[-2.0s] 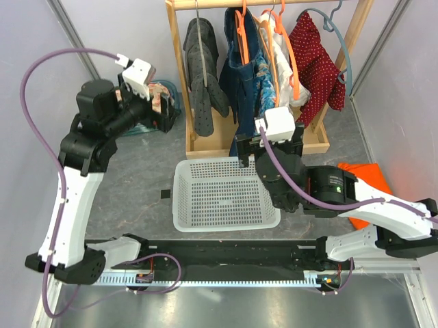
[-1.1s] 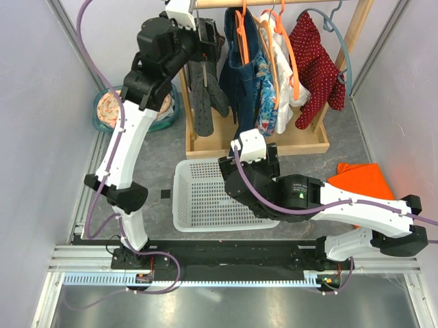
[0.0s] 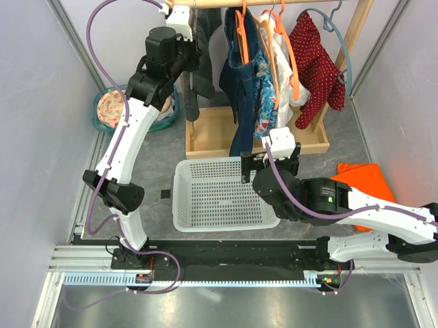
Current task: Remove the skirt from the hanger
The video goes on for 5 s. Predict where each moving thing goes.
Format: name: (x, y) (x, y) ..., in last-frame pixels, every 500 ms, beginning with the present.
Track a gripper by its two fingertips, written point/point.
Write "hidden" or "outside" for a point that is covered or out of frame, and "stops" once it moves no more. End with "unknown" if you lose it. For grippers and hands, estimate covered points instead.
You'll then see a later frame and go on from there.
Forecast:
grey dotted skirt: (200, 60) (201, 63) (194, 70) (183, 97) (184, 109) (185, 113) (191, 111) (203, 125) (213, 166) (210, 181) (221, 185)
grey hanger: (192, 42) (190, 38) (182, 48) (169, 77) (170, 90) (173, 93) (174, 97) (175, 98) (175, 90) (175, 84) (176, 83)
robot's left gripper: (192, 51)/(199, 51) (191, 52)/(191, 52) (178, 59)/(178, 59) (152, 100)/(152, 100) (162, 109)/(162, 109) (164, 111)/(164, 111) (163, 114)/(163, 114) (170, 120)/(170, 120) (165, 114)/(165, 114) (165, 99)/(165, 99) (166, 99)/(166, 99)
robot's right gripper: (244, 158)/(276, 152) (242, 160)/(272, 154) (240, 159)/(271, 154) (197, 160)/(227, 149) (169, 172)/(196, 153) (170, 163)/(196, 146) (190, 142)/(190, 142) (260, 101)/(260, 101) (244, 111)/(244, 111) (224, 131)/(224, 131) (240, 146)/(240, 146)

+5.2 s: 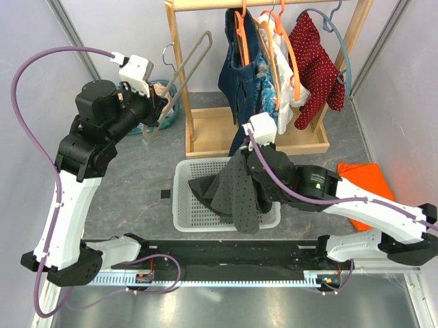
grey hanger: (177, 83) (179, 67) (183, 46) (186, 37) (188, 35) (187, 40) (189, 41) (196, 40) (193, 43) stops
robot's left gripper: (166, 99)/(166, 99) (169, 81)/(169, 81) (177, 62)/(177, 62) (181, 51)/(181, 51) (182, 49)/(182, 49) (149, 40)/(180, 48) (156, 31)/(190, 43) (181, 88)/(206, 100) (192, 130)/(212, 143) (194, 172)/(210, 186) (192, 171)/(208, 186)
robot's right gripper: (246, 148)/(247, 148) (232, 176)/(232, 175) (229, 185)/(229, 185) (229, 192)/(229, 192) (231, 193)/(231, 193) (225, 196)/(240, 192) (219, 179)/(244, 172) (233, 89)/(266, 85) (241, 49)/(269, 45) (238, 39)/(260, 38) (228, 52)/(243, 51)

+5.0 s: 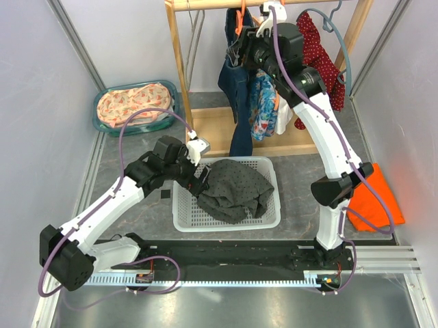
blue denim skirt: (241, 79) (239, 79) (242, 75) (251, 104) (260, 146) (263, 163) (263, 165) (263, 166) (261, 164) (253, 161) (240, 160)
orange plastic hanger: (242, 36) (239, 33) (246, 29) (252, 69) (262, 121) (260, 136) (259, 138) (259, 139) (257, 139) (249, 137) (238, 136)
blue floral skirt: (263, 92) (264, 91) (267, 91) (264, 86) (256, 79) stops
robot's left gripper: (192, 171)/(208, 186) (189, 151)/(207, 167) (187, 152)/(205, 168) (184, 128)/(204, 146) (195, 108)/(212, 131) (208, 104)/(218, 130) (209, 105)/(218, 118) (215, 107)/(219, 113) (217, 102)/(217, 102) (229, 102)/(229, 102) (229, 110)/(232, 119)
robot's right gripper: (228, 51)/(243, 50) (236, 54)/(238, 54) (242, 44)/(244, 44) (245, 93)/(247, 93) (287, 148)/(289, 147) (274, 158)/(275, 157) (273, 161)/(274, 159) (272, 161)/(273, 159) (269, 161)/(270, 160) (257, 157)/(258, 156) (240, 154)/(241, 152)

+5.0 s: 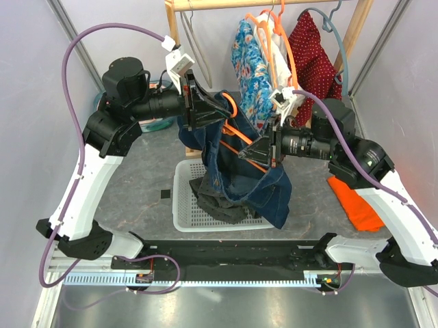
blue denim skirt: (240, 161) (242, 156) (242, 153) (241, 153) (234, 155) (230, 158) (230, 159) (230, 161) (229, 164) (228, 166) (225, 169)
orange plastic hanger: (237, 136) (245, 134) (251, 136) (251, 140) (250, 142) (248, 141) (247, 139) (248, 140) (250, 142) (250, 142) (249, 148)
robot's left gripper: (230, 110)/(232, 115) (225, 112)/(231, 138) (188, 90)/(203, 125) (200, 89)/(210, 125) (214, 116)/(214, 117) (208, 124)/(208, 125) (208, 124)/(208, 125) (208, 125)/(208, 126) (206, 126)/(206, 127) stops
robot's right gripper: (240, 155)/(241, 154) (248, 152)/(249, 151) (258, 156)/(259, 154) (257, 161)/(258, 159) (256, 160)/(257, 159) (251, 153)/(259, 143) (252, 141)/(260, 132) (271, 144)/(290, 125) (265, 141)/(281, 115) (243, 141)/(248, 132) (241, 146)/(242, 144)

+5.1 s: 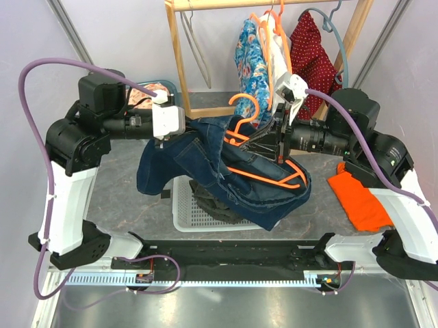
blue denim skirt: (224, 169) (227, 171) (231, 173) (224, 174) (224, 165) (224, 177) (220, 195) (221, 198) stops
orange plastic hanger: (249, 148) (258, 151) (266, 154) (257, 151) (288, 147) (303, 134) (295, 120) (253, 102) (241, 71) (235, 55) (234, 44)
robot's left gripper: (204, 128)/(204, 129) (202, 118)/(204, 131) (195, 123)/(198, 140) (199, 125)/(203, 144) (190, 119)/(200, 149) (193, 141)/(193, 141) (209, 174)/(209, 174) (209, 186)/(211, 193) (208, 169)/(214, 191) (211, 157)/(219, 183) (211, 155)/(219, 184)
robot's right gripper: (241, 145)/(241, 144) (265, 145)/(265, 144) (263, 145)/(264, 144) (244, 139)/(245, 138) (281, 132)/(282, 131) (322, 132)/(323, 131) (293, 108)/(294, 107) (256, 89)/(258, 89) (239, 61)/(241, 60) (237, 42)/(239, 41) (233, 31)/(234, 30)

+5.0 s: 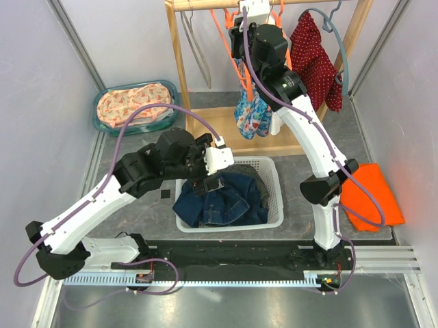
grey hanger: (195, 44) (195, 44) (193, 44) (182, 45) (183, 43) (186, 44) (191, 44) stops
orange plastic hanger: (234, 44) (223, 44) (213, 47) (204, 49) (203, 47) (207, 49) (212, 50) (218, 50) (222, 48) (216, 48) (213, 50)
blue floral skirt: (253, 80) (253, 80) (253, 80) (253, 80) (254, 80) (254, 80) (255, 81) (250, 78) (243, 73) (247, 81) (259, 125)
light orange hanger with metal hook: (264, 55) (264, 55) (264, 55) (264, 55) (264, 55) (265, 55) (267, 55) (263, 52) (260, 48) (261, 56) (281, 98)
robot's left gripper: (211, 155)/(219, 184) (210, 155)/(217, 184) (209, 155)/(216, 184) (209, 154)/(216, 183) (206, 148)/(215, 177) (202, 148)/(213, 174) stops
robot's right gripper: (233, 31)/(234, 30) (222, 35)/(223, 34) (205, 38)/(207, 38) (188, 67)/(214, 56) (251, 26)/(287, 20) (250, 51)/(273, 49) (256, 57)/(277, 56) (257, 64)/(265, 64) (260, 63)/(261, 63) (262, 67)/(263, 67) (281, 120)/(282, 120)

